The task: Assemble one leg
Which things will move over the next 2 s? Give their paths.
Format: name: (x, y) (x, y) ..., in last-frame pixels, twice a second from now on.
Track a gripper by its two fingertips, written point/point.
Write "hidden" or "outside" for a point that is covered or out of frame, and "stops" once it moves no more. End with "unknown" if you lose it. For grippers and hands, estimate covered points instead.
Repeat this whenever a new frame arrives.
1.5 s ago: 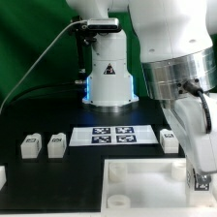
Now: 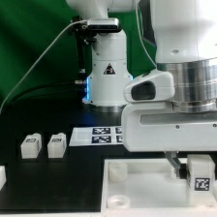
white square tabletop with corner sockets: (160, 187) (160, 182) (159, 178) (159, 173) (156, 186)
robot gripper: (215, 174)/(183, 174) (212, 178)/(186, 174) (208, 182)/(190, 174) (203, 186)/(193, 174) (209, 188)/(195, 170)

